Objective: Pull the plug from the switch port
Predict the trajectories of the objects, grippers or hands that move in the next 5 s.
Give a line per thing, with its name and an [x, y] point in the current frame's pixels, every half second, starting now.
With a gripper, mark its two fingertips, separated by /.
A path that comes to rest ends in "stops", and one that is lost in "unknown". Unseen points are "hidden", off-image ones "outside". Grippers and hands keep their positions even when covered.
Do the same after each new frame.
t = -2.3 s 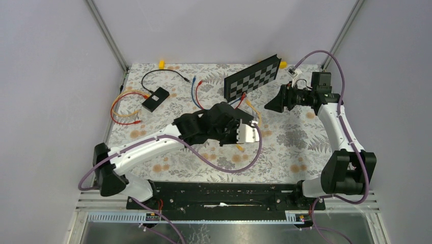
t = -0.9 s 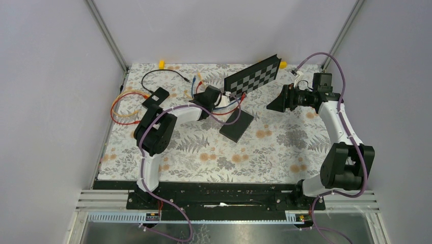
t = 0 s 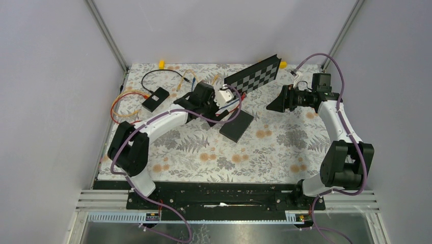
larger flat black box: [237, 125] [237, 125] [239, 126] [245, 126] [251, 128] [260, 134] [264, 131] [266, 131] stops
robot's left gripper: [209, 105]/[219, 120] [218, 124]/[227, 135] [227, 128]/[235, 138] [236, 128]/[243, 140] [247, 133]/[253, 146] [247, 135]/[255, 149] [249, 122]/[259, 136] [256, 127]/[265, 140] [249, 124]/[258, 139] [199, 99]/[213, 110] [151, 95]/[168, 98]
robot's right gripper: [267, 107]/[272, 105] [267, 107]/[272, 105] [266, 108]/[272, 106] [266, 111]/[273, 110] [267, 114]/[275, 115] [268, 114]/[276, 115] [269, 118]/[278, 119] [269, 120]/[276, 123] [270, 117]/[279, 118] stops

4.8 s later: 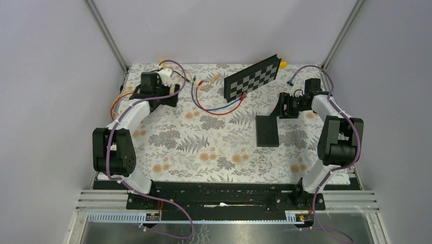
small black network switch: [155, 99] [155, 99] [155, 99] [156, 99] [168, 112] [191, 127] [206, 131] [220, 134] [235, 137] [240, 138] [240, 138]
black network cable: [162, 77] [162, 77] [162, 77] [162, 77] [166, 83] [188, 91] [193, 98] [199, 104] [204, 111] stops
red network cable: [124, 109] [124, 109] [124, 109] [124, 109] [131, 124] [151, 136] [170, 145] [188, 154] [206, 164] [212, 166] [213, 166]
yellow network cable: [126, 104] [126, 104] [126, 104] [126, 104] [133, 118] [152, 130] [168, 139] [184, 147] [201, 156] [206, 159] [207, 159]
yellow network cable: [196, 81] [196, 81] [196, 81] [196, 81] [194, 81] [194, 82] [197, 86] [199, 90] [201, 94] stops
robot's left gripper: [162, 95]/[178, 100] [138, 97]/[155, 97] [141, 99]/[156, 100] [148, 100]/[159, 101] [160, 115]/[167, 116] [184, 129]/[192, 132] [198, 137]/[206, 145] [222, 145]/[227, 154] [229, 147]/[235, 160] [217, 127]/[225, 141] [207, 114]/[219, 123]
robot's right gripper: [271, 115]/[279, 117] [269, 115]/[280, 117] [268, 115]/[280, 117] [269, 115]/[280, 117] [269, 115]/[280, 117] [269, 115]/[280, 117] [269, 115]/[281, 117] [268, 116]/[278, 117] [266, 114]/[276, 114] [248, 114]/[258, 108] [250, 115]/[263, 103]

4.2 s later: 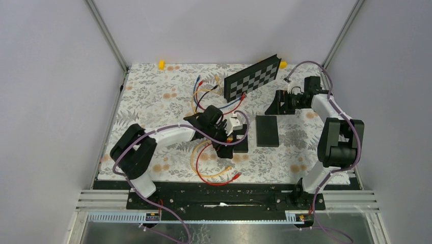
robot's left gripper: [227, 143]/[233, 157] [209, 119]/[219, 131] [207, 114]/[218, 123] [203, 106]/[216, 115] [213, 119]/[223, 125] [218, 124]/[227, 128] [225, 127]/[232, 131] [229, 132]/[234, 133] [231, 134]/[234, 134] stops
robot's right gripper: [265, 113]/[274, 113] [244, 113]/[255, 105] [254, 115]/[267, 101] [259, 118]/[272, 102] [246, 131]/[256, 120] [238, 138]/[248, 129] [238, 140]/[247, 133] stops

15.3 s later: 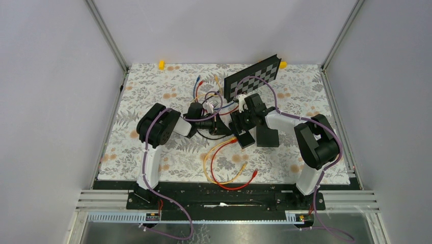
robot's left gripper: [230, 133]/[230, 133] [229, 132]/[230, 131] [224, 131]/[227, 128] [232, 130]/[236, 128] [237, 130]/[239, 128] stops
robot's right gripper: [235, 130]/[245, 125] [234, 129]/[244, 124] [239, 128]/[251, 122] [242, 126]/[255, 118] [242, 132]/[254, 124] [242, 135]/[254, 127] [242, 133]/[254, 125] [241, 131]/[252, 124] stops

